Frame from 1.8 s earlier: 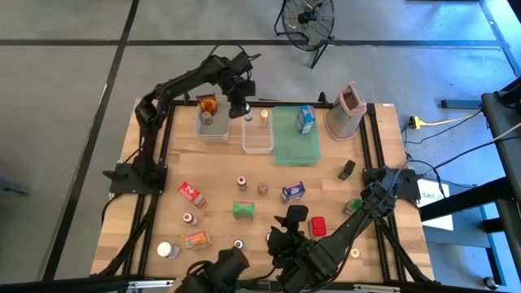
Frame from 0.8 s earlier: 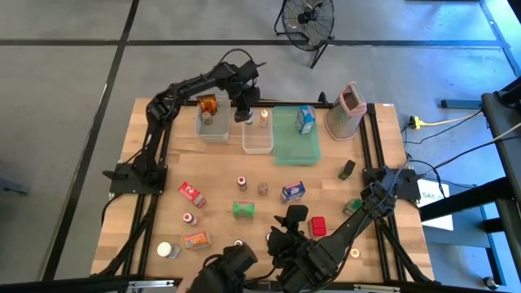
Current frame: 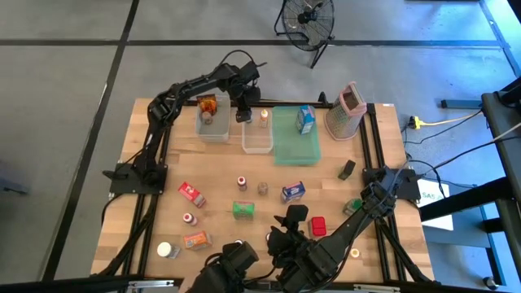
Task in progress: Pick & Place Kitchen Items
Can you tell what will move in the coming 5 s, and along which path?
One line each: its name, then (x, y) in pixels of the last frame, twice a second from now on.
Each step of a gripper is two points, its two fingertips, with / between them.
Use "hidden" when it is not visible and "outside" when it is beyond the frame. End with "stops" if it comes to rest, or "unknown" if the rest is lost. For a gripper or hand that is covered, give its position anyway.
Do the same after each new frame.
robot's left gripper: (248, 111)/(248, 117) (248, 111)/(249, 117) (248, 111)/(249, 118) (246, 112)/(248, 121) (243, 107)/(244, 117) (228, 115)/(231, 126) (229, 128)/(229, 141) (211, 137)/(212, 151) (209, 141)/(209, 155) (209, 157)/(205, 171) (200, 168)/(192, 183)
robot's right gripper: (272, 225)/(275, 216) (272, 225)/(275, 216) (272, 225)/(275, 216) (272, 225)/(275, 216) (272, 225)/(275, 216) (274, 228)/(277, 218) (270, 239)/(272, 228) (270, 237)/(278, 217) (279, 234)/(293, 219) (282, 239)/(299, 228) (306, 235)/(325, 230)

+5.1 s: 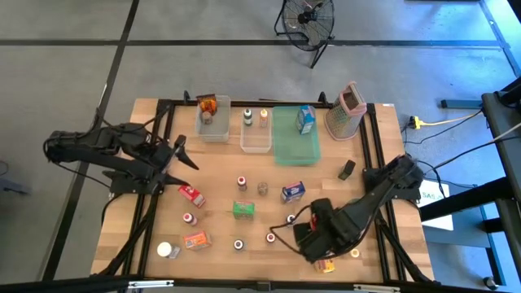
robot's left gripper: (199, 171)/(191, 185) (199, 171)/(191, 186) (201, 170)/(193, 186) (204, 172)/(196, 187) (211, 176)/(203, 190) (213, 177)/(205, 191) (215, 179)/(208, 193) (222, 184)/(216, 197) (223, 183)/(217, 197) (225, 176)/(220, 190) (230, 175)/(223, 189)
robot's right gripper: (312, 232)/(332, 228) (316, 227)/(335, 222) (314, 224)/(331, 217) (314, 220)/(331, 216) (310, 223)/(327, 220) (311, 226)/(329, 223) (312, 225)/(329, 222) (310, 225)/(328, 222) (314, 225)/(326, 223) (315, 225)/(327, 221) (323, 216)/(336, 210)

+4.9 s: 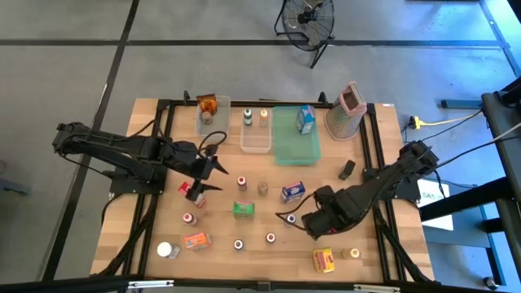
clear jar with red lid: (323, 223) (306, 204) (281, 197) (278, 196) (276, 195) (276, 195) (275, 195) (275, 195) (274, 193) (269, 191) (266, 189)
robot's left gripper: (229, 175)/(223, 189) (241, 185)/(232, 200) (263, 192)/(255, 206) (272, 189)/(264, 203) (272, 181)/(266, 195) (272, 187)/(265, 202) (273, 185)/(265, 201) (274, 182)/(263, 203) (275, 177)/(267, 199) (275, 178)/(266, 200) (277, 181)/(268, 201)
robot's right gripper: (323, 220)/(335, 215) (304, 208)/(314, 198) (285, 204)/(291, 190) (281, 202)/(287, 188) (281, 201)/(286, 187) (281, 201)/(286, 188) (281, 202)/(286, 188) (281, 202)/(286, 188) (280, 201)/(285, 187) (275, 198)/(279, 184) (271, 196)/(275, 182)

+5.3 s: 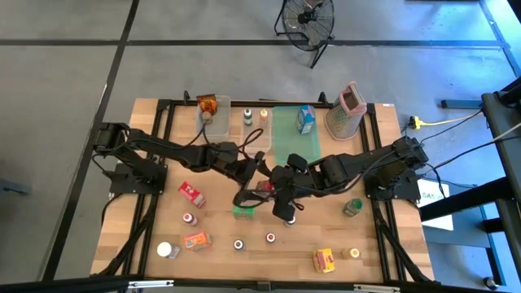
clear jar with red lid: (265, 188) (265, 188) (265, 188) (264, 187) (263, 179) (250, 168) (245, 163) (241, 163) (240, 167) stops
robot's left gripper: (277, 181)/(268, 201) (277, 182)/(269, 199) (276, 185)/(271, 196) (275, 185)/(270, 196) (263, 172)/(259, 183) (250, 161)/(245, 173) (247, 155)/(242, 168) (241, 158)/(236, 171) (241, 160)/(235, 174) stops
robot's right gripper: (271, 196)/(275, 182) (271, 196)/(275, 182) (271, 196)/(275, 181) (268, 195)/(274, 178) (277, 192)/(286, 175) (271, 181)/(283, 165) (256, 181)/(267, 163) (249, 178)/(259, 158) (247, 181)/(256, 160) (245, 186)/(254, 165) (245, 194)/(252, 171)

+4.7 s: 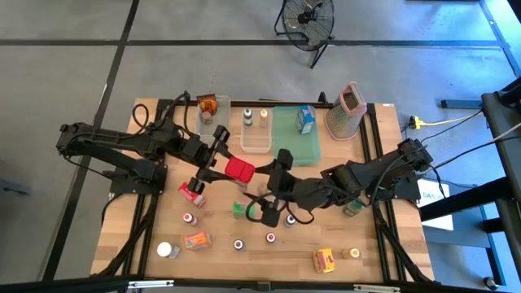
robot's left gripper: (242, 163)/(236, 176) (242, 162)/(236, 175) (243, 158)/(238, 172) (246, 160)/(241, 174) (245, 163)/(240, 177) (245, 163)/(240, 177) (245, 164)/(240, 178) (246, 164)/(240, 177) (247, 160)/(241, 178) (243, 159)/(237, 179) (226, 151)/(222, 173)
robot's right gripper: (243, 194)/(250, 172) (245, 195)/(253, 170) (247, 179)/(261, 152) (242, 177)/(256, 151) (239, 180)/(251, 153) (239, 178)/(246, 159) (238, 178)/(243, 163) stops

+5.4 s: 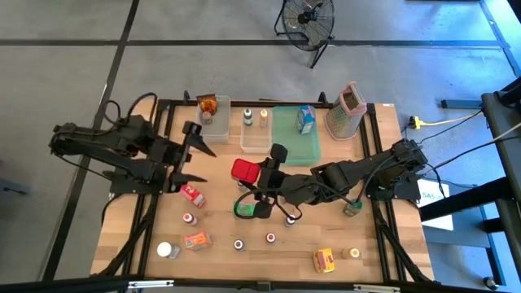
robot's left gripper: (216, 157)/(207, 181) (218, 162)/(205, 187) (221, 155)/(210, 181) (222, 147)/(214, 175) (225, 151)/(214, 181) (233, 146)/(228, 174) (236, 145)/(233, 171) (239, 147)/(237, 173) (246, 157)/(241, 183) (249, 158)/(244, 185) (250, 160)/(245, 182)

